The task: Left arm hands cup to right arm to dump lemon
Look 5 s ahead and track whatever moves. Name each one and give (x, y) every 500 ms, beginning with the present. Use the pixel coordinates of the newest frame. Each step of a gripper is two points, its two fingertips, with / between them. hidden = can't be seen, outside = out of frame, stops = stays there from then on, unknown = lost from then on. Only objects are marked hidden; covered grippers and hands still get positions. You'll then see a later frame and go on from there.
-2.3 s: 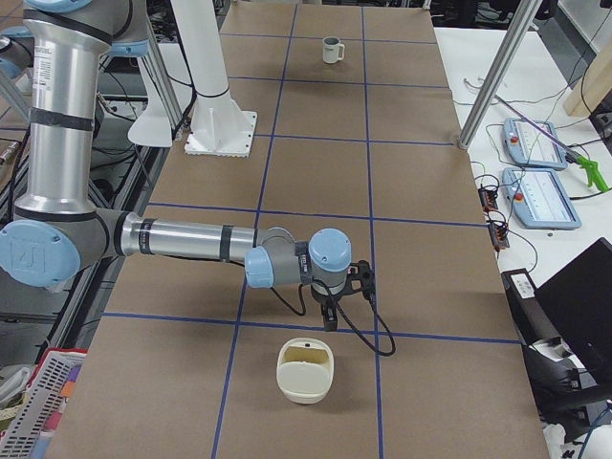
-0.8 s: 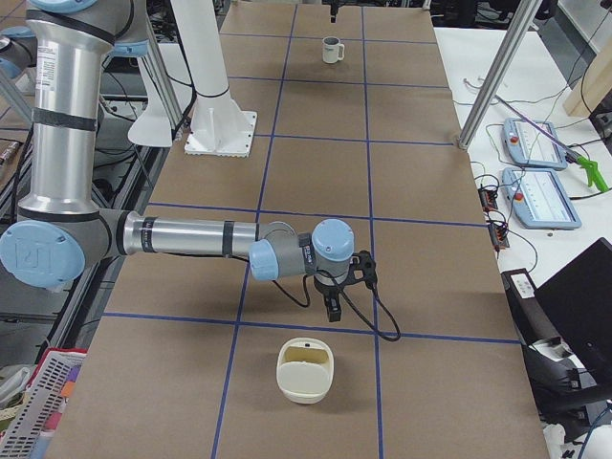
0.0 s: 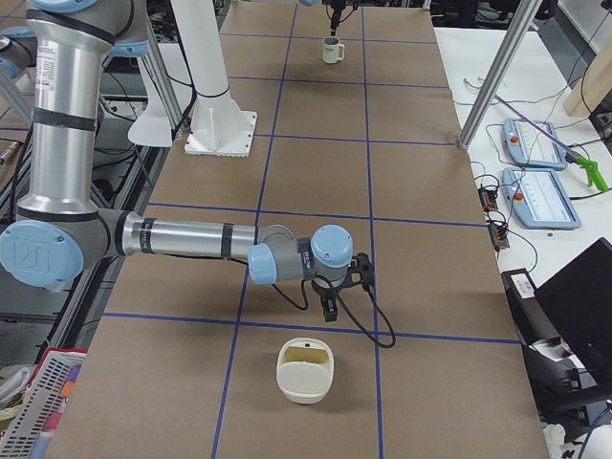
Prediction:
white mug: (332, 51) (330, 51) (329, 51) (329, 51) (332, 52) (336, 52) (339, 66) (342, 87) (348, 99) (354, 105) (350, 104)
robot's left gripper: (335, 32)/(332, 40) (335, 37)/(331, 46) (332, 43)/(330, 48) (327, 45)/(327, 45) (328, 36)/(328, 37) (334, 42)/(335, 42) (328, 61)/(328, 61) (332, 80)/(332, 80) (343, 93)/(343, 94) (347, 99)/(348, 99) (344, 100)/(344, 100)
robot's right gripper: (322, 282)/(327, 314) (321, 284)/(327, 315) (323, 282)/(329, 313) (324, 280)/(331, 310) (327, 272)/(334, 302) (336, 246)/(346, 275) (343, 203)/(355, 226) (345, 158)/(358, 178) (331, 128)/(343, 145) (318, 114)/(330, 128) (320, 101)/(329, 114)

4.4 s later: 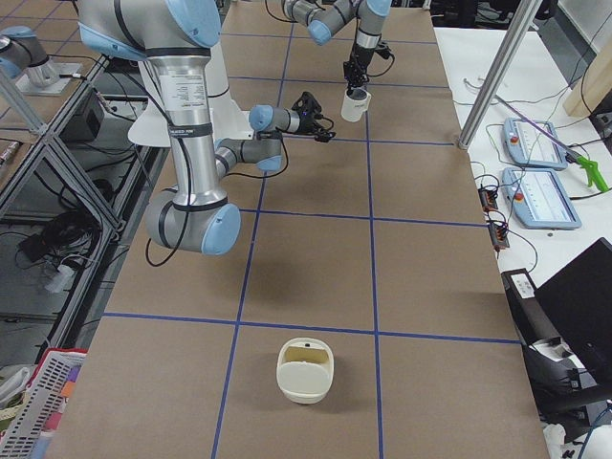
white mug: (355, 105) (351, 104) (348, 103) (346, 102) (344, 101) (341, 101) (340, 101) (339, 102) (339, 102) (346, 114) (354, 148)
robot's left gripper: (347, 98)/(348, 98) (345, 100)/(345, 101) (340, 95)/(341, 96) (338, 93)/(339, 93) (335, 94)/(336, 94) (332, 94)/(332, 94) (331, 94)/(331, 95) (330, 94)/(331, 95) (328, 89)/(332, 94) (326, 68)/(338, 80) (328, 66)/(340, 77)
robot's right gripper: (320, 117)/(332, 132) (319, 103)/(328, 117) (325, 97)/(333, 111) (329, 98)/(337, 113) (333, 99)/(341, 114) (334, 99)/(342, 114) (335, 100)/(343, 115) (337, 100)/(343, 114) (337, 101)/(343, 115) (341, 109)/(348, 122) (357, 142)/(364, 157)

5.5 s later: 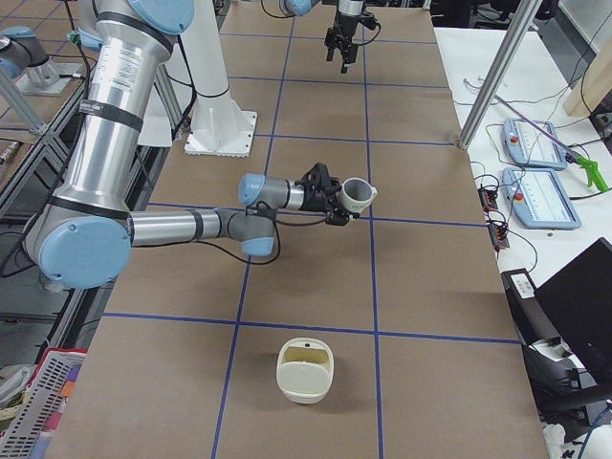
white mug: (356, 196) (343, 259) (332, 293) (323, 305) (314, 318) (311, 323) (309, 325) (307, 327) (313, 321) (322, 310) (333, 297)
robot's left gripper: (328, 66)/(341, 77) (329, 66)/(341, 77) (328, 66)/(341, 77) (328, 65)/(342, 76) (328, 65)/(341, 76) (328, 65)/(342, 76) (331, 64)/(345, 74) (336, 61)/(350, 71) (338, 57)/(352, 67) stops
robot's right gripper: (354, 189)/(360, 211) (343, 251)/(345, 281) (337, 281)/(332, 312) (335, 295)/(324, 319) (326, 308)/(313, 321) (321, 319)/(307, 323) (319, 322)/(306, 319) (319, 325)/(306, 316) (325, 327)/(312, 313) (328, 325)/(315, 309) (348, 293)/(333, 284)

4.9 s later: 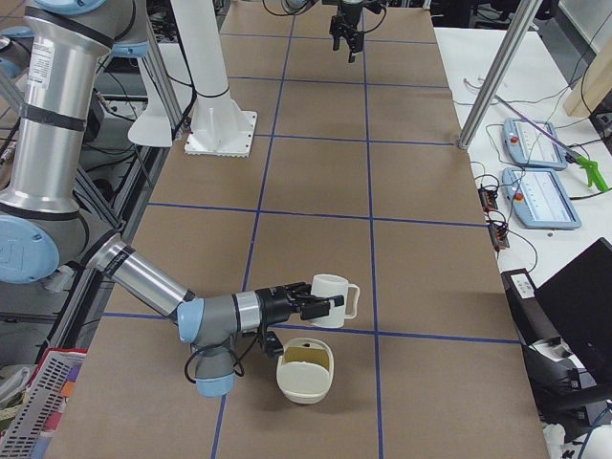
white mug: (330, 301) (355, 268) (377, 226) (391, 162) (385, 132) (366, 123) (347, 113) (337, 110) stops
robot's left gripper: (335, 55)/(349, 66) (334, 56)/(348, 68) (331, 61)/(344, 72) (332, 70)/(345, 81) (341, 74)/(354, 82) (347, 71)/(362, 80) (341, 76)/(354, 86) (330, 80)/(341, 92) (323, 87)/(332, 99) (322, 90)/(330, 101) (322, 94)/(327, 101)
robot's right gripper: (344, 299)/(330, 288) (369, 251)/(353, 258) (403, 209)/(390, 230) (414, 151)/(409, 177) (377, 117)/(376, 138) (348, 113)/(348, 131) (342, 108)/(342, 123) stops

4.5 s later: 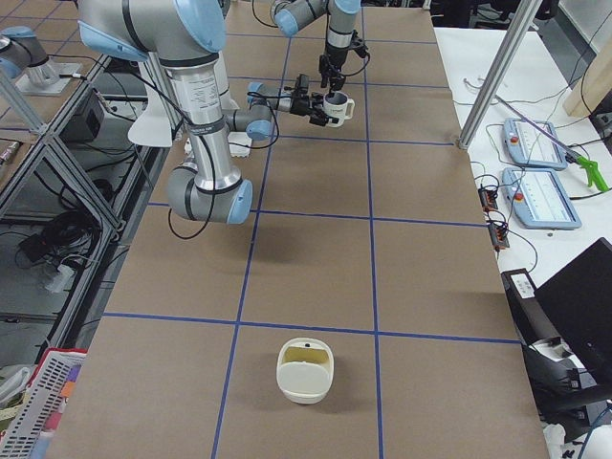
white mug: (336, 109) (334, 108) (333, 107) (331, 107) (330, 99) (329, 86) (328, 74) (331, 61) (332, 50) stops
robot's left gripper: (322, 90)/(330, 101) (322, 94)/(327, 101) (322, 95)/(326, 101) (323, 98)/(324, 99) (323, 97)/(324, 97) (328, 83)/(328, 83) (323, 66)/(323, 66) (327, 55)/(327, 55) (331, 41)/(331, 41) stops
robot's right gripper: (338, 108)/(339, 122) (337, 106)/(338, 120) (335, 105)/(336, 120) (334, 105)/(335, 119) (328, 111)/(329, 126) (326, 124)/(327, 139) (339, 143)/(343, 158) (355, 173)/(364, 192) (352, 229)/(366, 254) (338, 252)/(351, 281) (335, 255)/(347, 284)

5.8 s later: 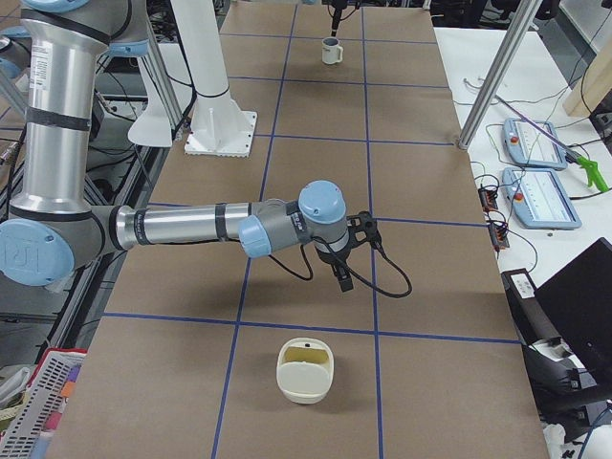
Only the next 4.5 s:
robot's left gripper: (337, 28)/(334, 35) (340, 9)/(337, 16) (337, 4)/(334, 12) (331, 1)/(329, 9) stops
robot's right gripper: (333, 257)/(345, 287) (330, 261)/(337, 294) (321, 262)/(326, 295) (311, 264)/(316, 296) (310, 268)/(316, 300) (311, 267)/(317, 298) (313, 266)/(320, 297) stops

